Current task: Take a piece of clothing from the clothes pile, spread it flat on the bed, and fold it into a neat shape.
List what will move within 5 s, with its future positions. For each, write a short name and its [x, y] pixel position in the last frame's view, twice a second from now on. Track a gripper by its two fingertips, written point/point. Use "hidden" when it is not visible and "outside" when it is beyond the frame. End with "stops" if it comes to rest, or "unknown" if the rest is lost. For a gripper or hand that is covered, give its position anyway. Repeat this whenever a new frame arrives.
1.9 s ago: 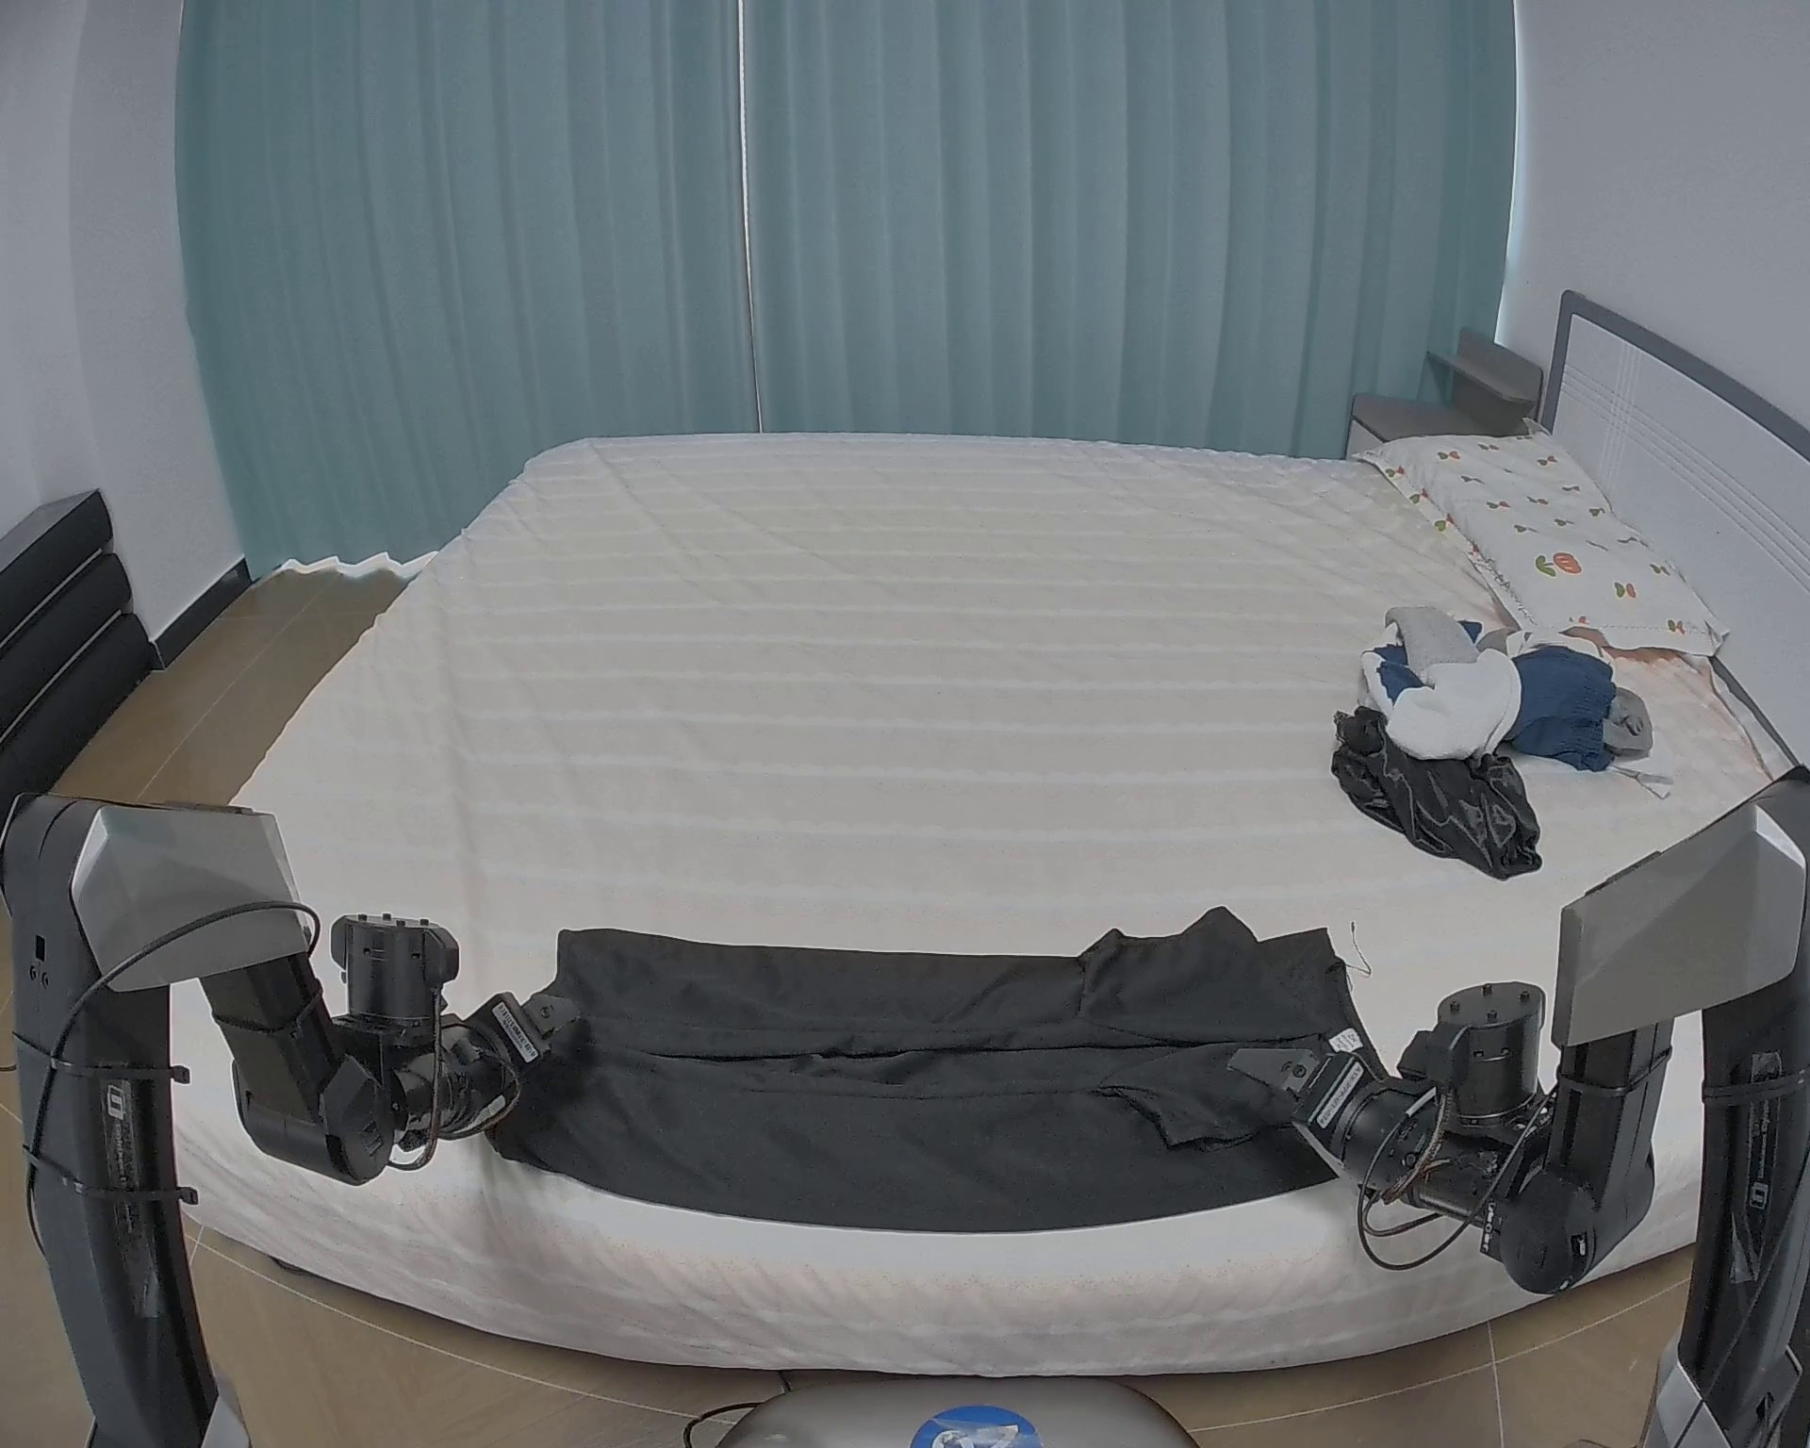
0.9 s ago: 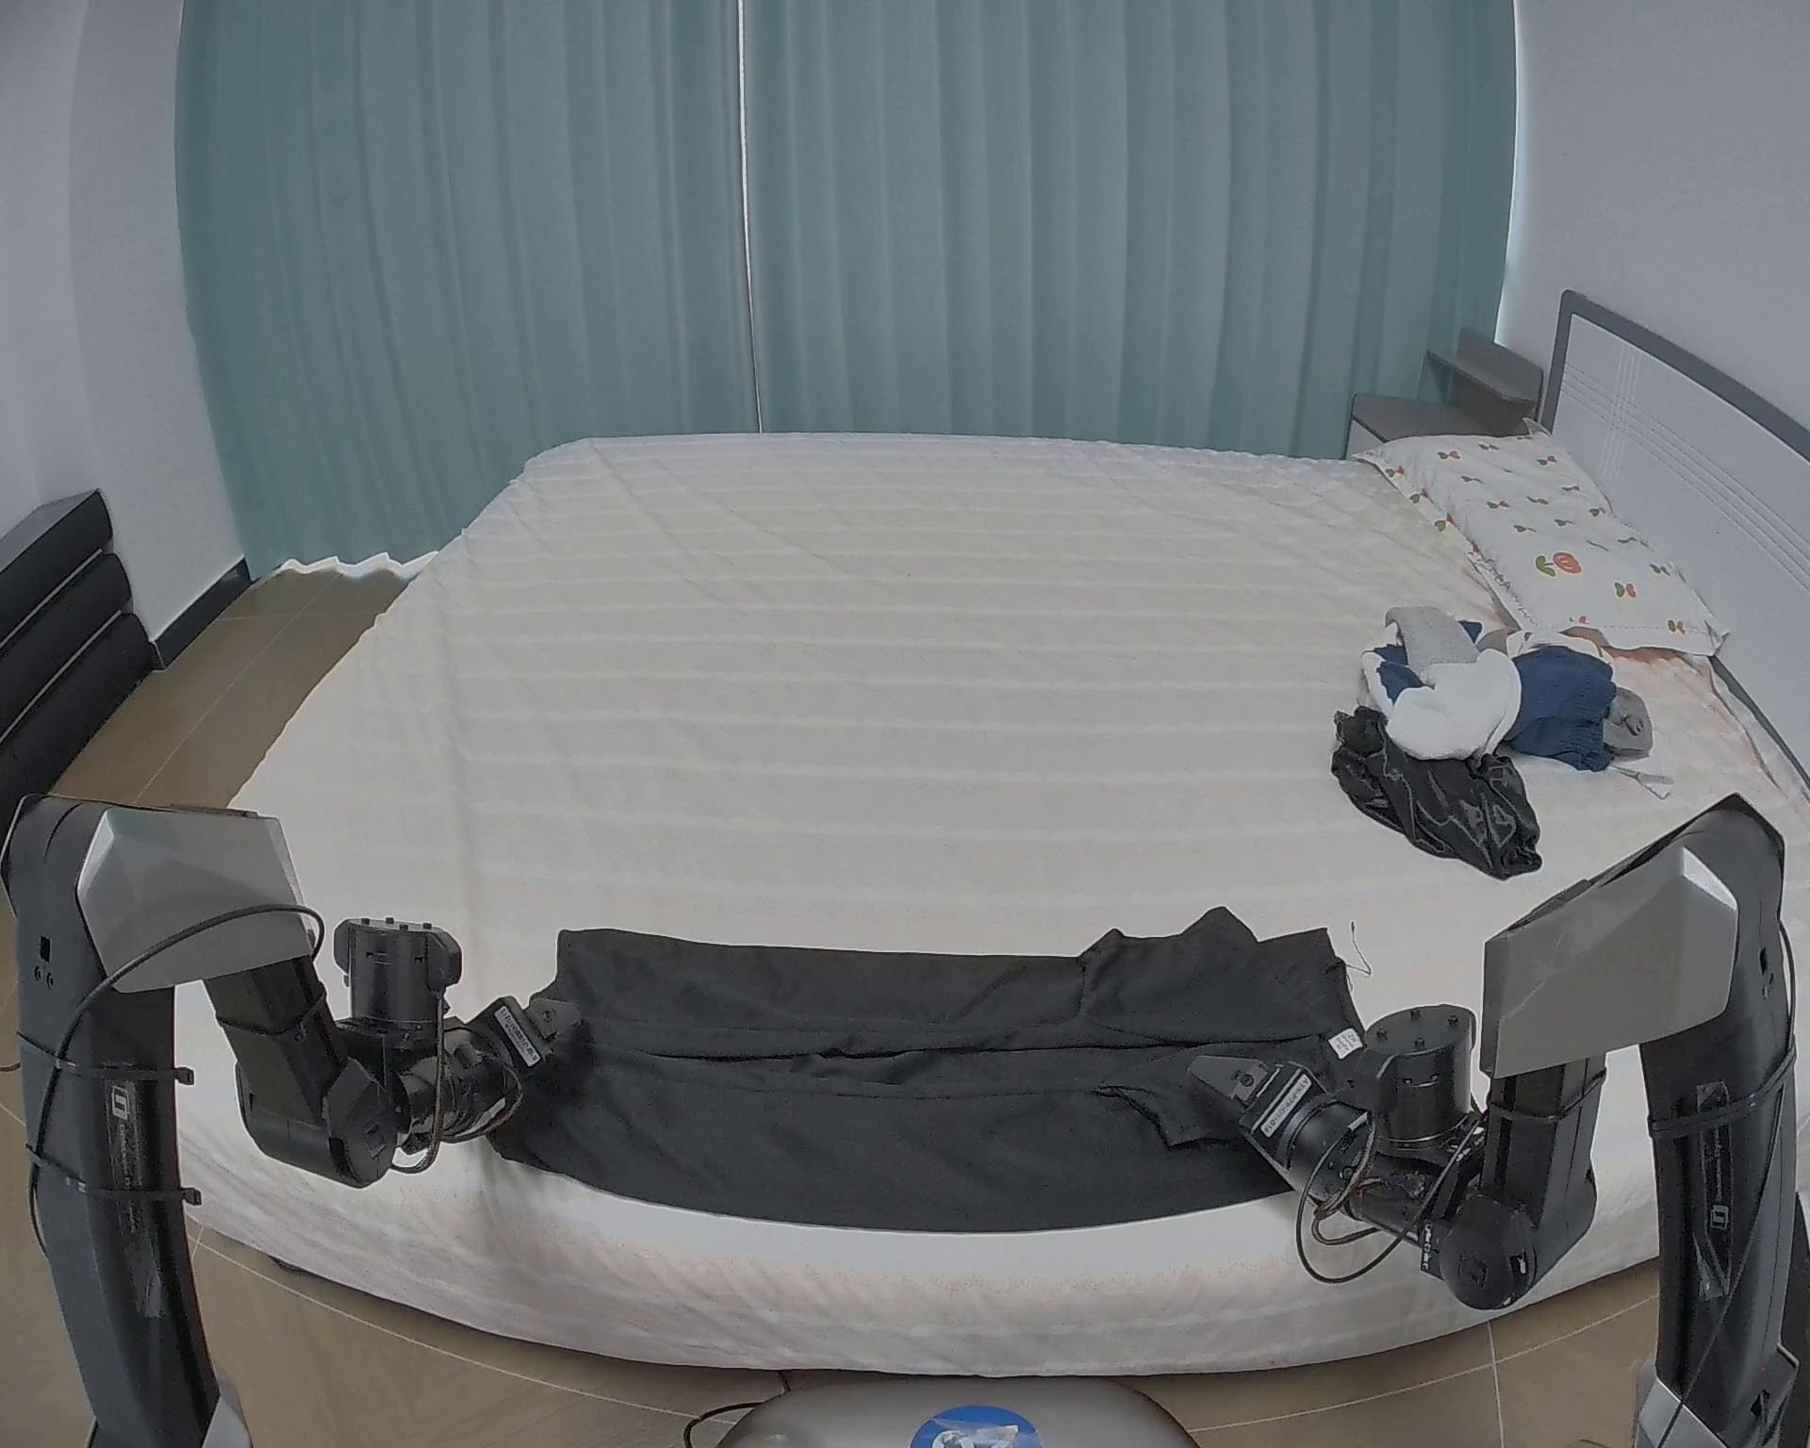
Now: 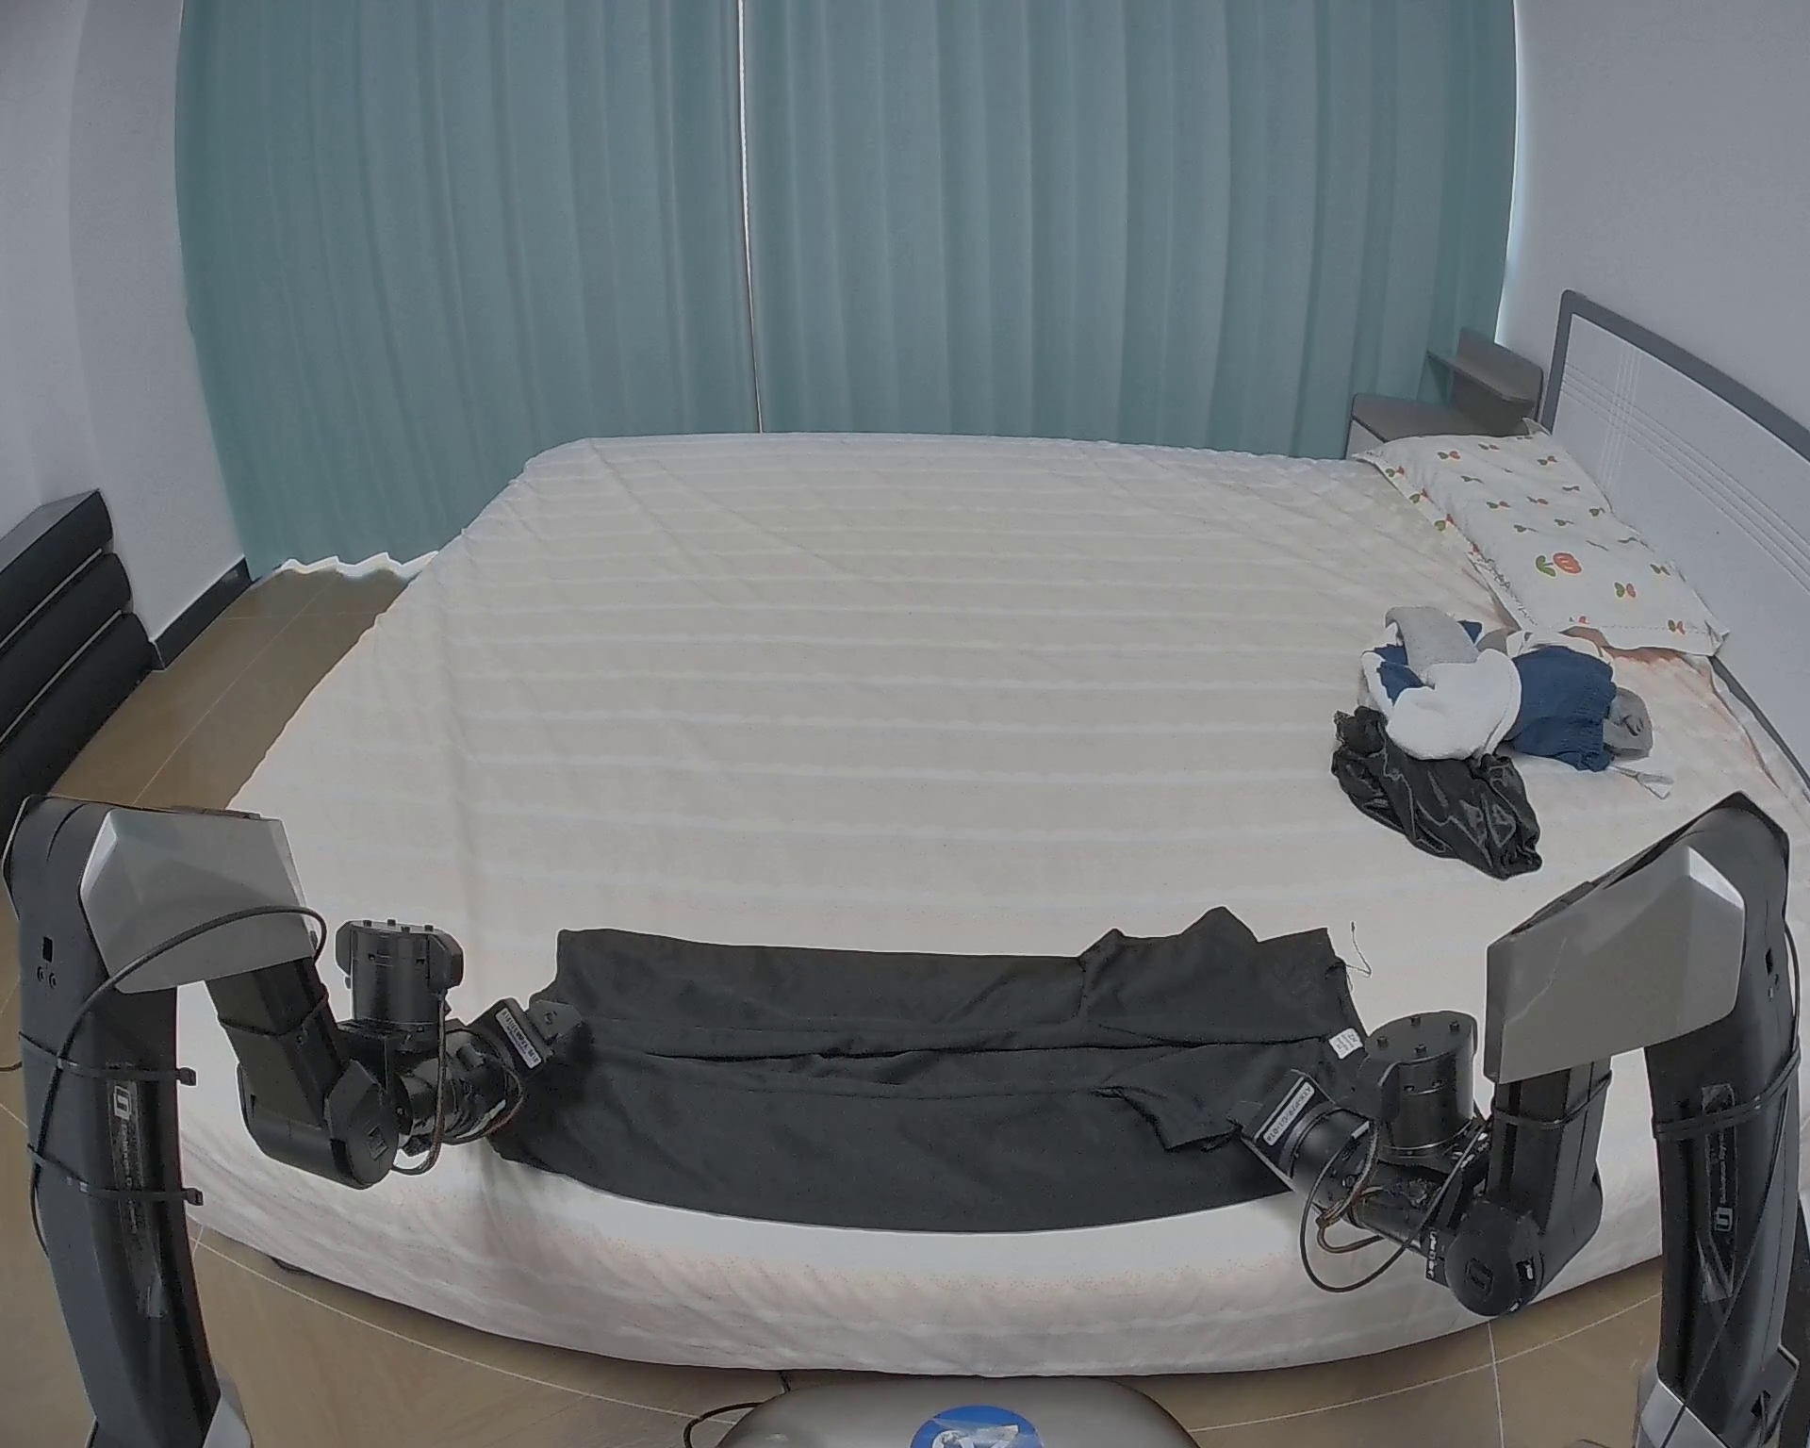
robot's left gripper: [493, 1079]/[575, 1017] [493, 1080]/[575, 1017] [492, 1079]/[575, 1017] [492, 1079]/[574, 1017] [492, 1079]/[574, 1017] [492, 1079]/[574, 1017] [493, 1079]/[574, 1016] [471, 1036]/[540, 959] [510, 1023]/[596, 970] [519, 1014]/[615, 979] [535, 1031]/[632, 1000]
robot's right gripper: [1240, 1101]/[1244, 1105] [1258, 1104]/[1262, 1107] [1232, 1109]/[1320, 1157] [1286, 1005]/[1356, 1066] [1296, 1013]/[1323, 1039] [1326, 1018]/[1330, 1021] [1303, 994]/[1362, 1060] [1351, 973]/[1398, 1050] [1349, 983]/[1395, 1060] stops

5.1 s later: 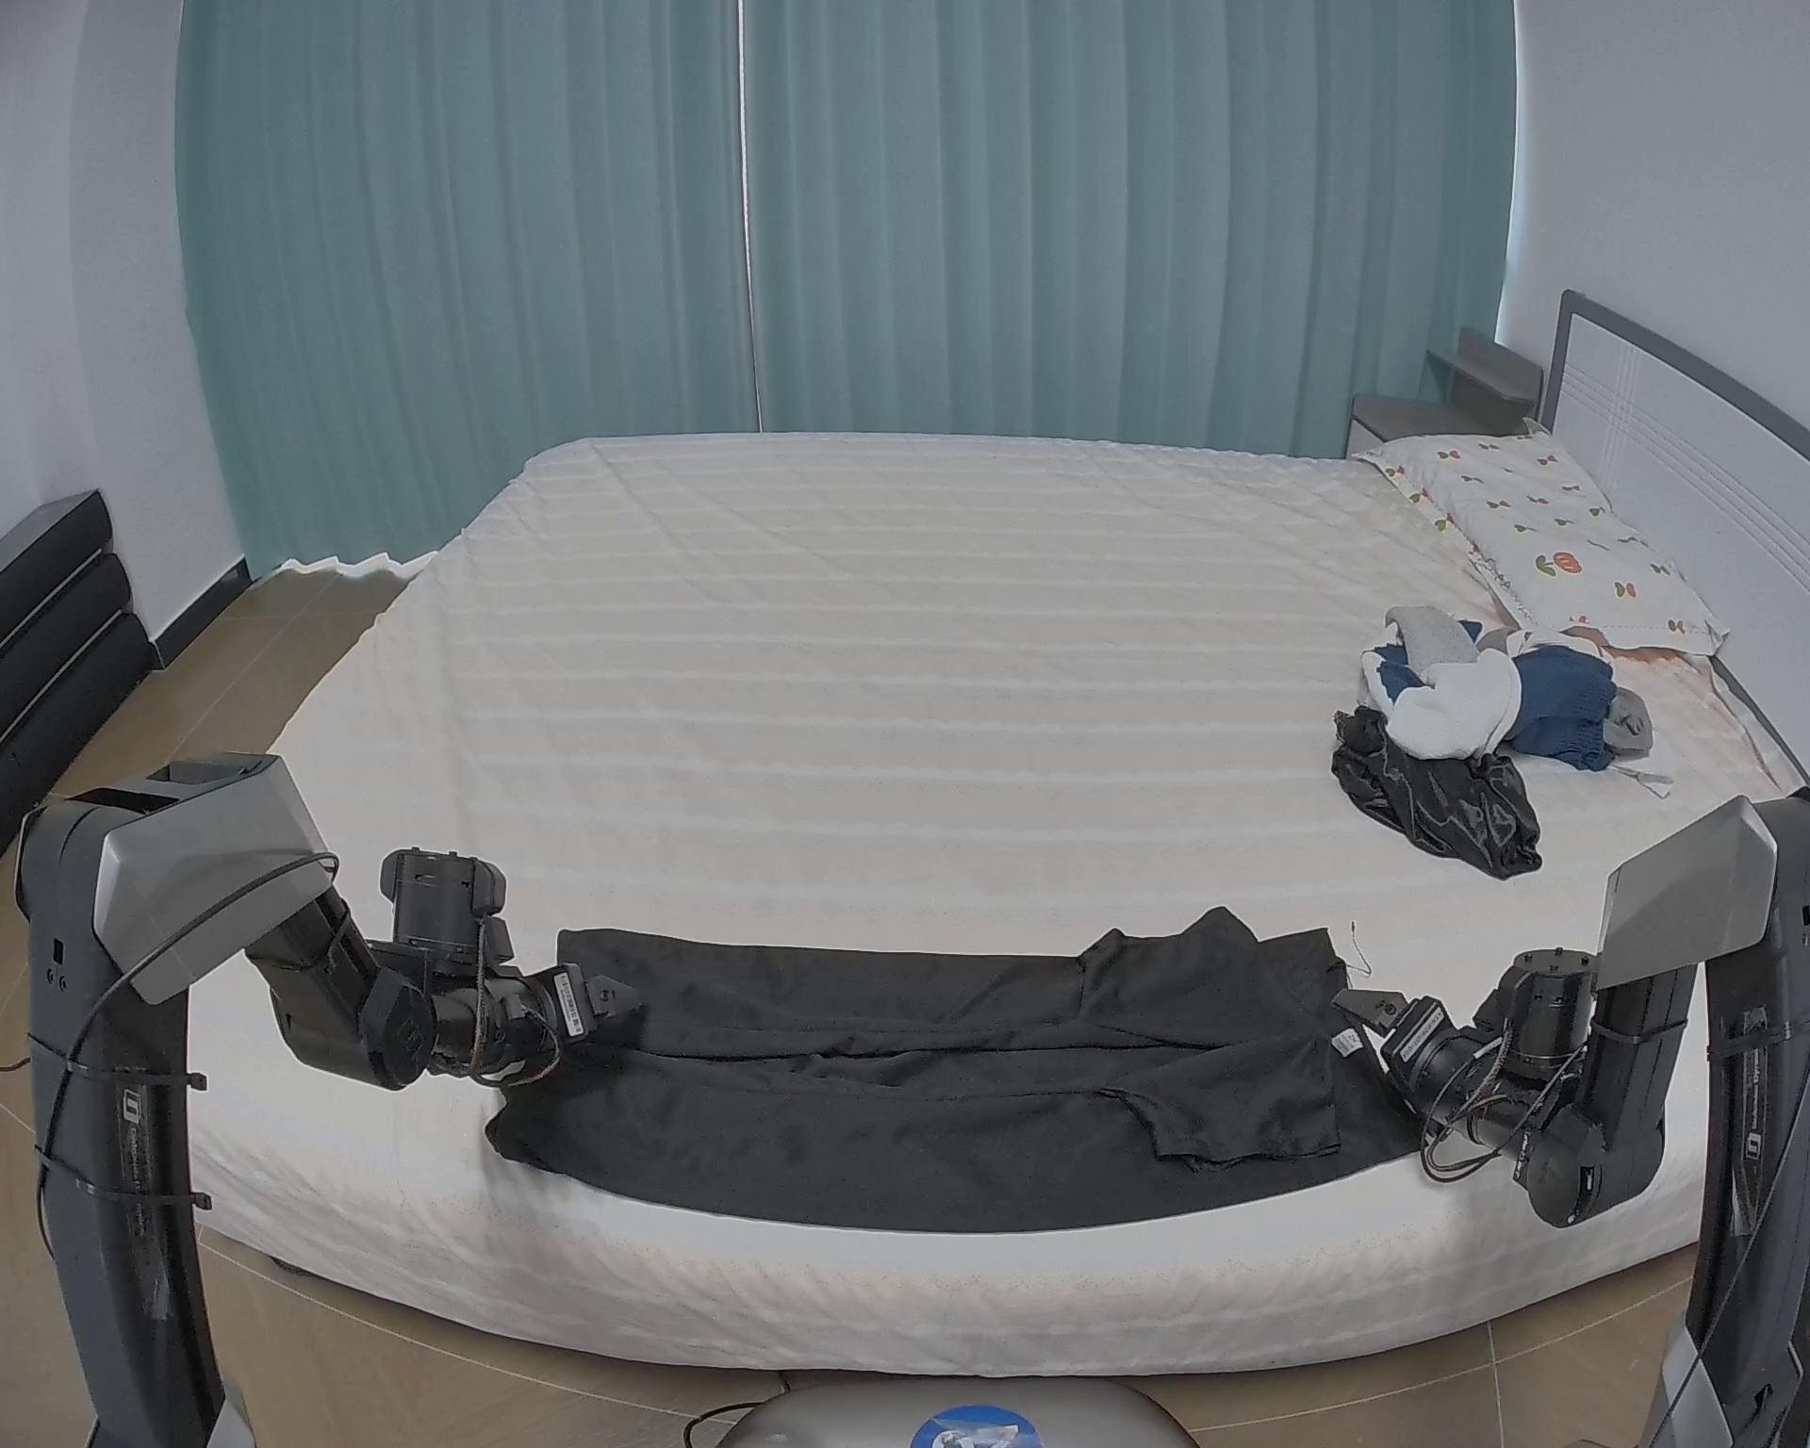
black shirt: [959, 1077] [959, 1077] [953, 1077] [949, 1059] [947, 1041] [950, 1038] [939, 1035] [905, 1041] [843, 1041] [758, 1046] [756, 1040]
robot's left gripper: [541, 1029]/[639, 999] [585, 1030]/[609, 1023] [561, 1001]/[569, 998] [555, 994]/[562, 991] [554, 953]/[561, 949] [575, 936]/[582, 931] [603, 930]/[611, 925] [671, 937]/[680, 932] [772, 899]/[782, 894] [839, 922]/[848, 917] [855, 955]/[900, 923]

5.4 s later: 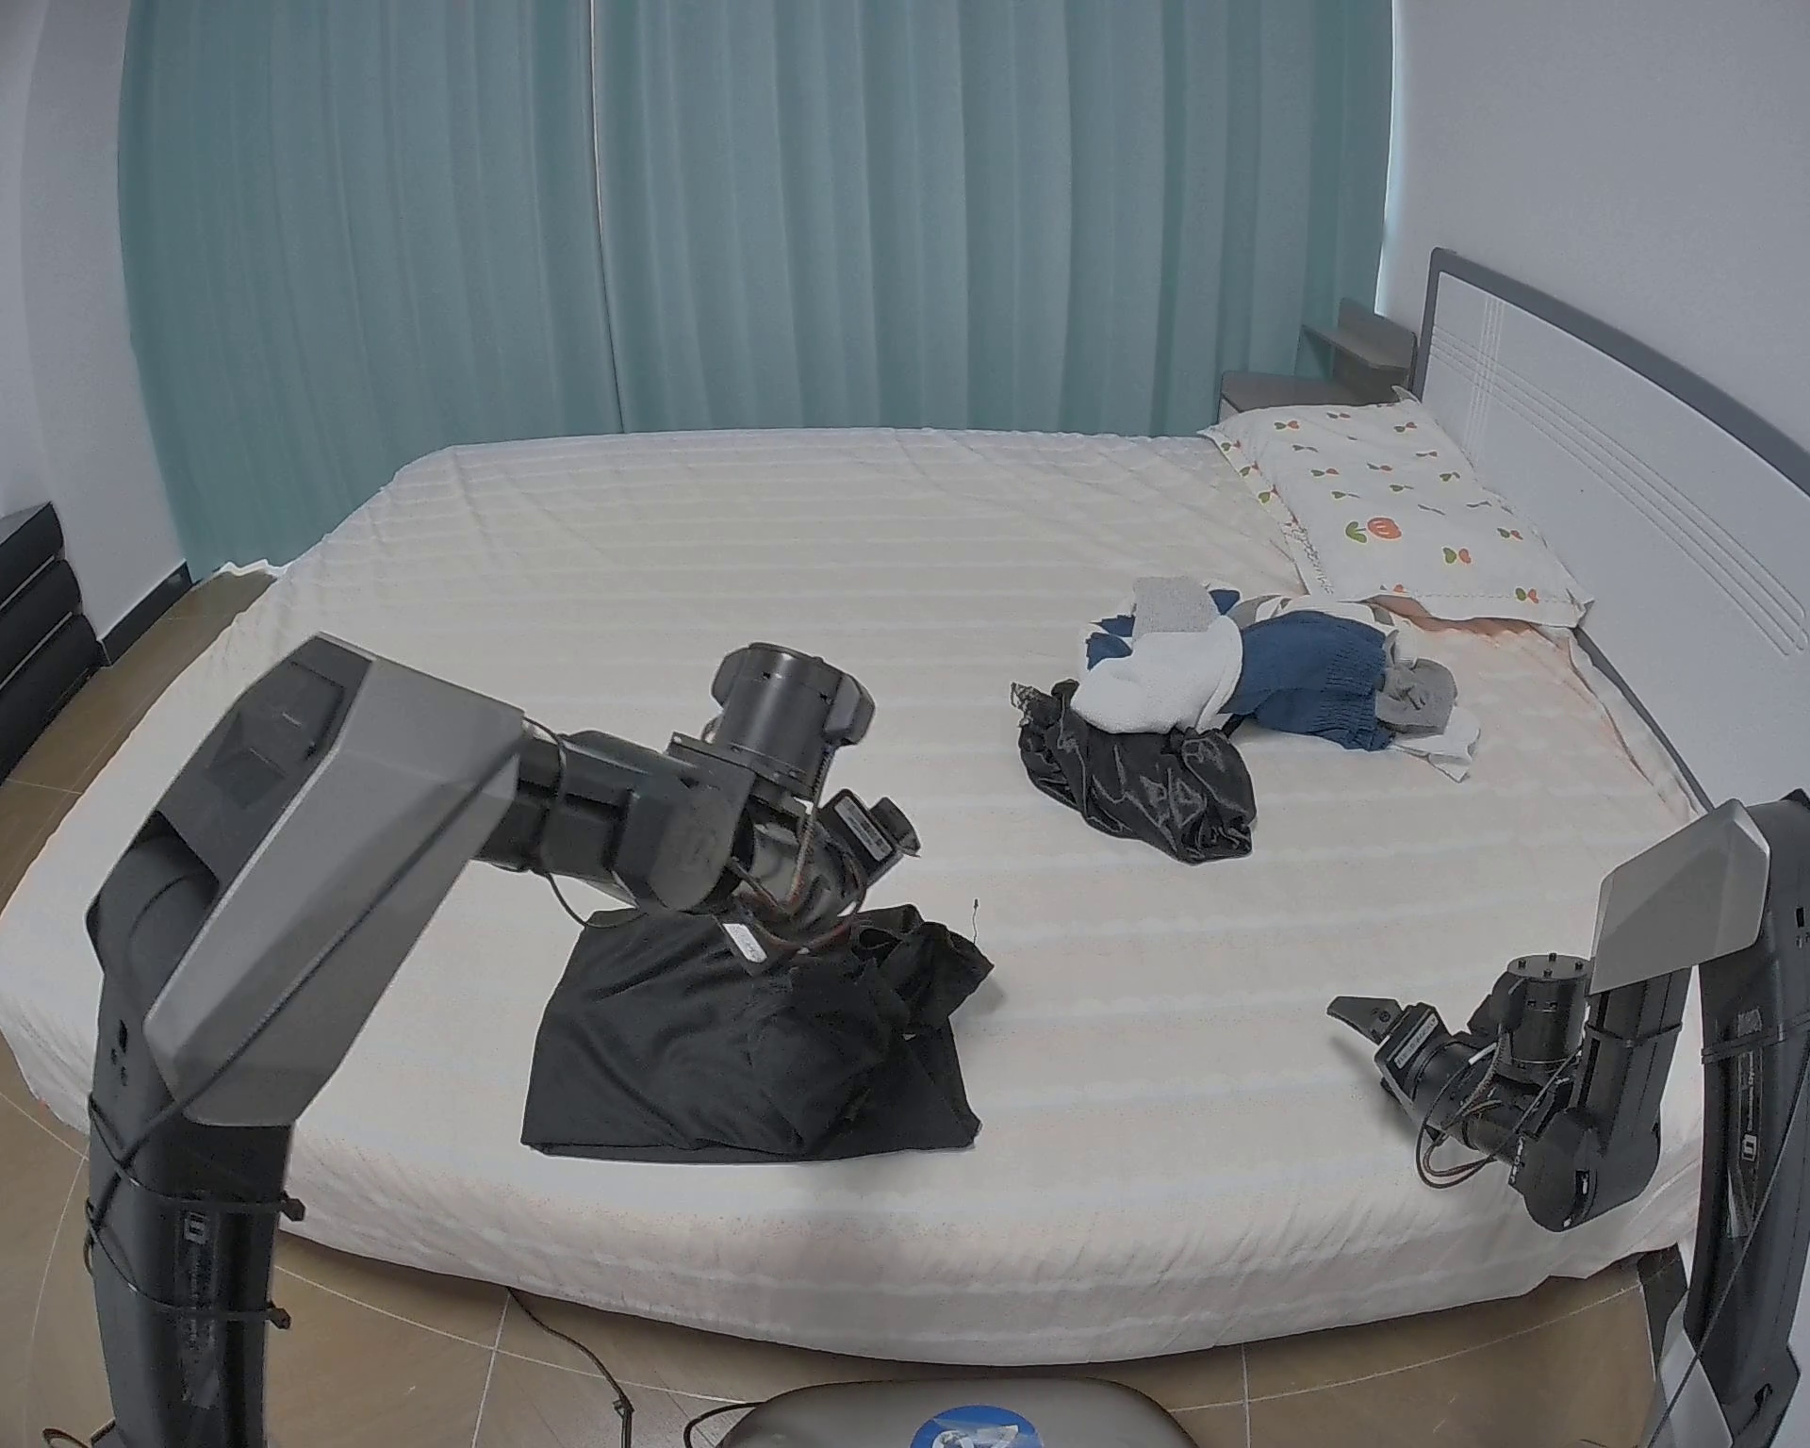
black shirt: [755, 1035] [772, 1033] [811, 1033] [928, 1036] [1012, 1043] [1097, 1049] [1097, 1049] [1100, 1049] [1103, 1062] [1107, 1075] [1110, 1083]
robot's left gripper: [798, 941]/[903, 846] [641, 982]/[732, 875] [549, 1003]/[611, 888] [536, 1006]/[593, 893] [534, 1014]/[592, 902] stops
robot's right gripper: [1338, 998]/[1387, 1072] [1338, 1000]/[1386, 1074] [1338, 995]/[1387, 1069] [1286, 996]/[1362, 1052] [1155, 1020]/[1269, 1039] [1104, 997]/[1233, 994] [1173, 1015]/[1298, 1008] [1284, 1080]/[1403, 1076] [1337, 1057]/[1447, 1066] [1266, 900]/[1355, 940] [1217, 910]/[1294, 955]

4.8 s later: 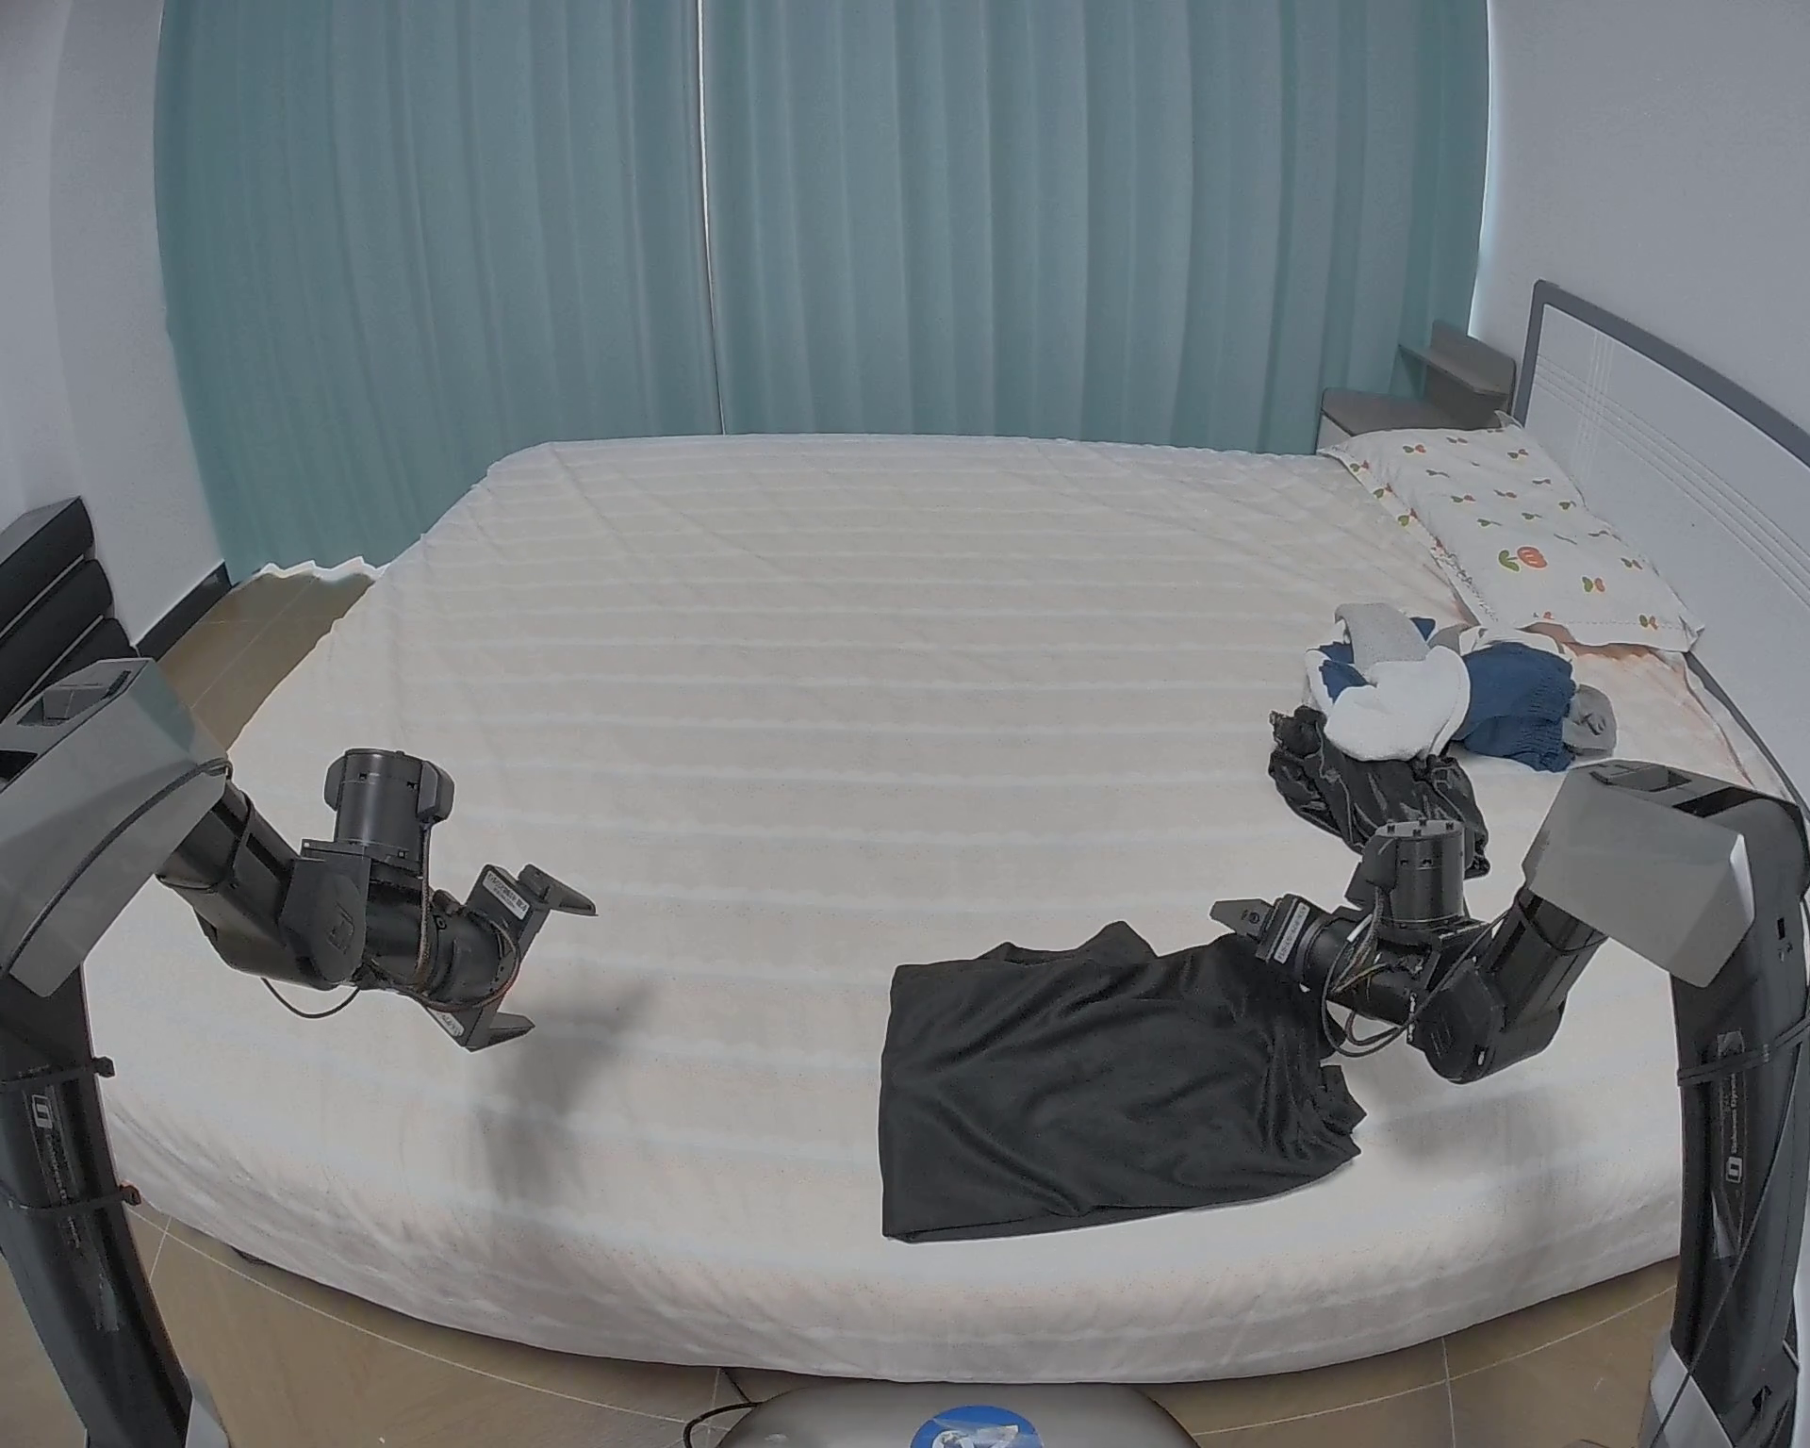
robot's right gripper: [1222, 900]/[1303, 945] [1256, 926]/[1265, 932] [1284, 917]/[1287, 920] [1272, 874]/[1339, 934] [1295, 1017]/[1370, 1066] [1317, 1092]/[1377, 1118] [1366, 1143]/[1370, 1144] [1370, 1158]/[1389, 1163] [1366, 1057]/[1442, 1081] [1285, 866]/[1345, 930] [1246, 883]/[1299, 950]

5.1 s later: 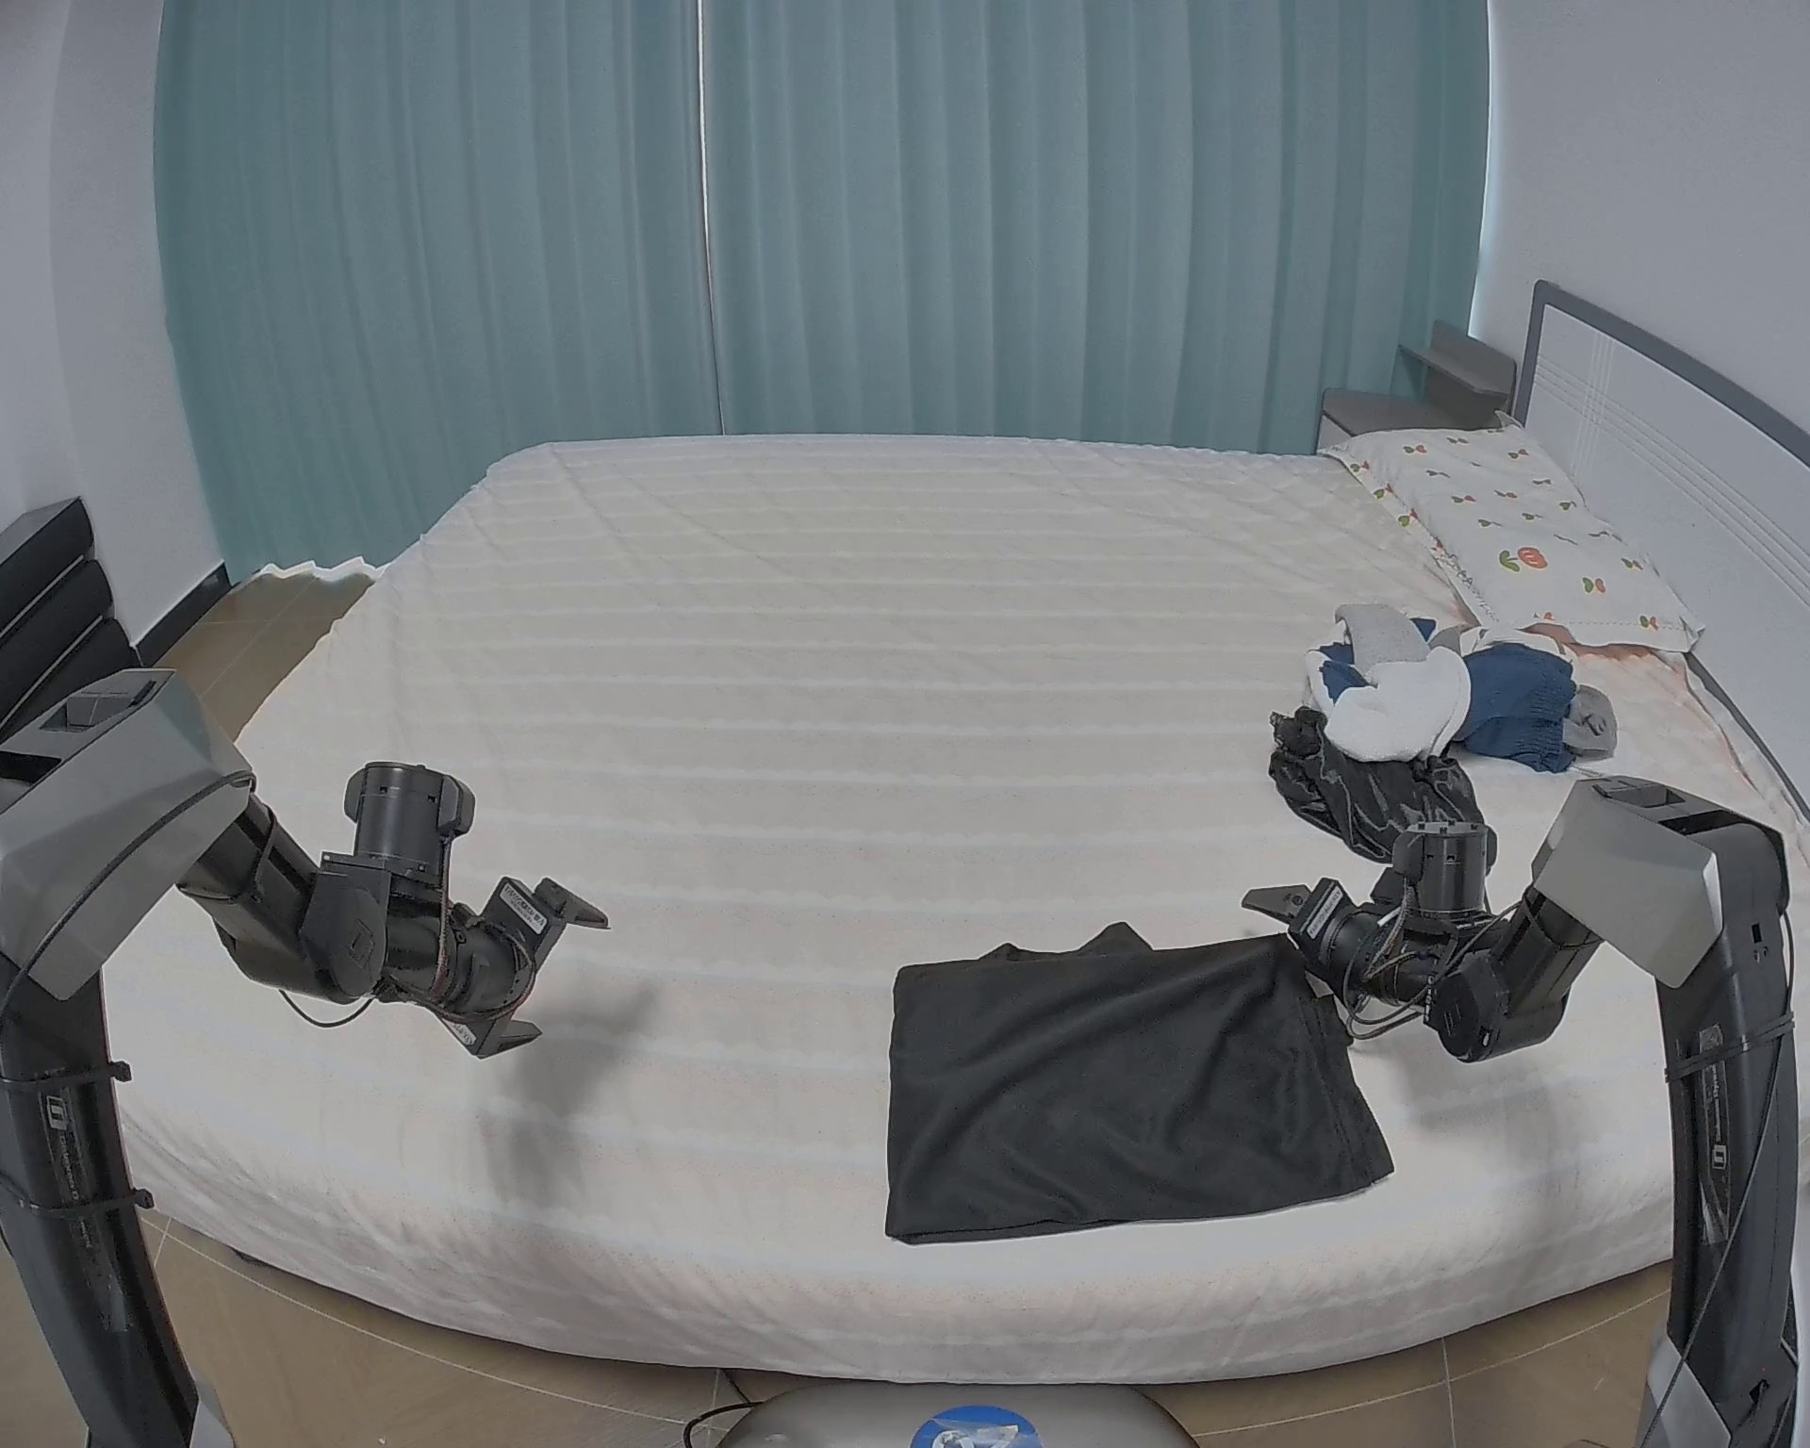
black shirt: [1123, 1086] [1124, 1085] [1126, 1083] [1121, 1052] [1114, 1027] [1059, 1028] [962, 1036] [919, 1052] [920, 1066] [921, 1080] [916, 1085]
robot's left gripper: [541, 1026]/[605, 922] [542, 1026]/[606, 922] [544, 1028]/[608, 924] [542, 1032]/[609, 930] [544, 1027]/[611, 926] [565, 1022]/[637, 924] [595, 1016]/[666, 914] [619, 1004]/[698, 908] [671, 993]/[765, 924] [680, 1007]/[766, 947] [696, 952]/[702, 949]
robot's right gripper: [1253, 889]/[1297, 944] [1294, 900]/[1297, 904] [1281, 883]/[1313, 926] [1316, 829]/[1352, 912] [1319, 821]/[1353, 905] [1319, 821]/[1352, 904] [1322, 815]/[1354, 897] [1317, 835]/[1352, 914] [1312, 842]/[1348, 920] [1303, 850]/[1343, 926] [1301, 872]/[1346, 944]

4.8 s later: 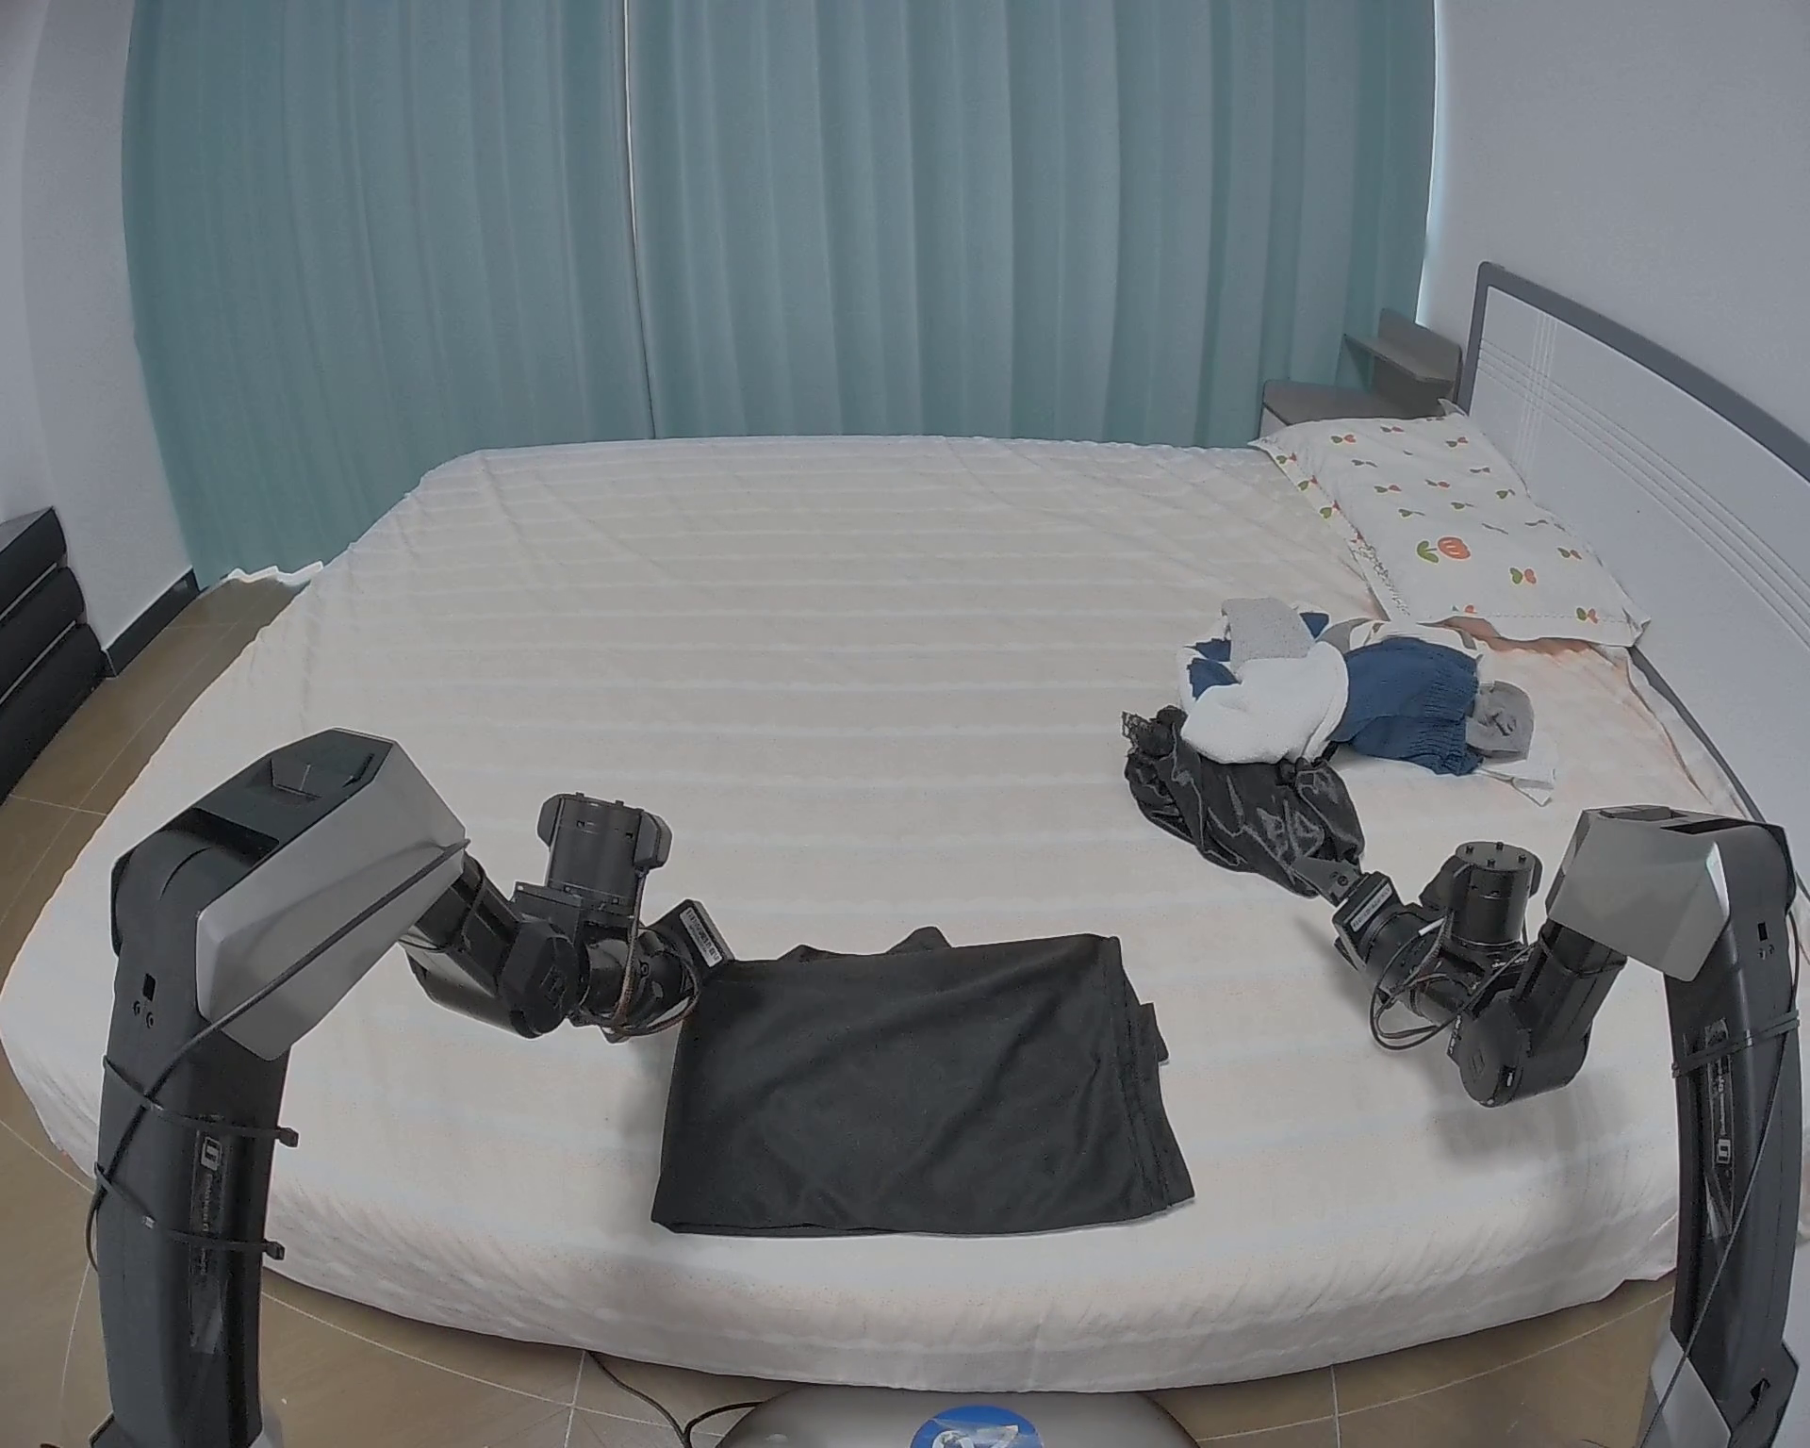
robot's left gripper: [707, 974]/[713, 969] [694, 957]/[700, 953] [693, 964]/[698, 960] [694, 965]/[699, 961] [694, 964]/[699, 960] [694, 964]/[699, 960] [680, 976]/[713, 951] [649, 992]/[730, 910] [642, 983]/[721, 897] stops
robot's right gripper: [1301, 857]/[1342, 931] [1288, 891]/[1334, 962] [1202, 1085]/[1269, 1118] [1122, 1131]/[1201, 1142] [1095, 1143]/[1184, 1138] [1142, 1160]/[1147, 1160] [1146, 1170]/[1165, 1167] [1165, 1040]/[1252, 1056] [1082, 933]/[1169, 972] [1072, 960]/[1116, 979] [1111, 942]/[1115, 944]

